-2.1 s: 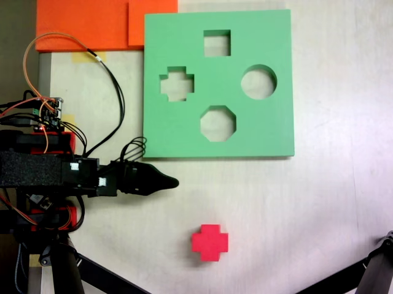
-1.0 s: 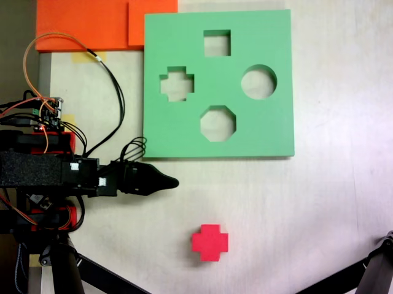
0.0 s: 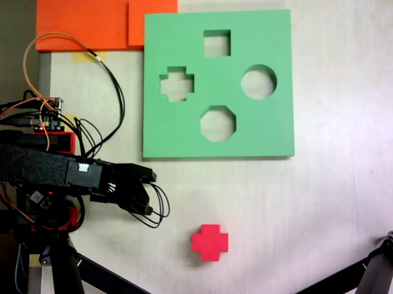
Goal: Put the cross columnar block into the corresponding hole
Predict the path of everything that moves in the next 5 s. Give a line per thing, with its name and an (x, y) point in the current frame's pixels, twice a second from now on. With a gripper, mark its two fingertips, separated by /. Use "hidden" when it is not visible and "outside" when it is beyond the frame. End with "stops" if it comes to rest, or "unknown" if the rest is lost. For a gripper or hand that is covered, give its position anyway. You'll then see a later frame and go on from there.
gripper: (155, 203)/(135, 184) (138, 207)/(111, 179) (155, 218)/(109, 174) (162, 197)/(107, 164) (163, 185)/(105, 158) (166, 233)/(122, 185) (168, 267)/(134, 211) (185, 270)/(149, 216) (212, 266)/(173, 218) (223, 267)/(185, 220) (231, 258)/(190, 214)

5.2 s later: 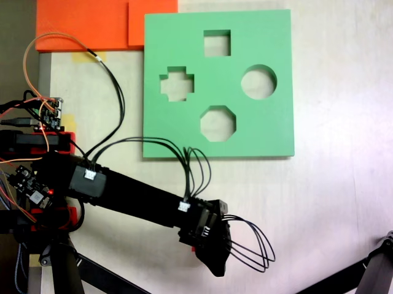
gripper: (233, 255)/(191, 212) (231, 253)/(190, 211) (214, 250)/(181, 212) (193, 244)/(162, 207) (189, 244)/(158, 206) (194, 255)/(157, 207) (209, 258)/(169, 211) (218, 257)/(180, 214) (224, 259)/(187, 217) (227, 257)/(191, 217) (225, 255)/(190, 216)

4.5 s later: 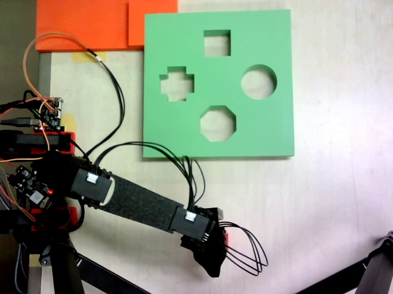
red cross-shaped block: (210, 243) (210, 243) (212, 241) (198, 238) (191, 232) (191, 217) (187, 183) (178, 139) (178, 108) (181, 88) (178, 76)
gripper: (227, 257)/(191, 217) (225, 255)/(190, 216) (217, 250)/(187, 216) (207, 246)/(179, 214) (191, 232)/(161, 201) (188, 226)/(157, 195) (196, 181)/(158, 160) (189, 139)/(147, 129) (187, 117)/(145, 111) (200, 98)/(159, 92) (195, 81)/(155, 80)

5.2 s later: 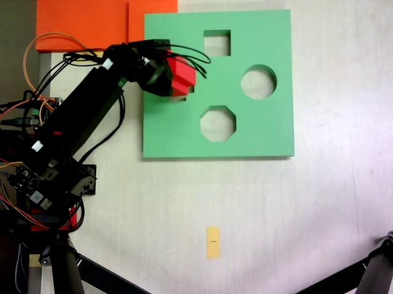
red cross-shaped block: (175, 73) (170, 80) (171, 82) (174, 82) (176, 80) stops
gripper: (192, 84)/(151, 82) (188, 89)/(148, 87) (196, 91)/(156, 88) (201, 91)/(161, 89) (202, 87)/(162, 87) (205, 82)/(166, 82) (205, 85)/(167, 84) (221, 93)/(163, 88) (214, 96)/(150, 91) (187, 140)/(130, 131) (189, 208)/(154, 191)

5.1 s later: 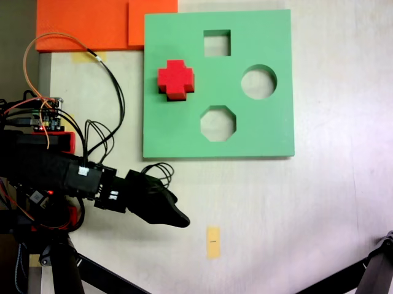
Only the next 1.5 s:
gripper: (195, 213)/(164, 197) (179, 200)/(154, 192) (173, 197)/(147, 191) (173, 197)/(147, 191)

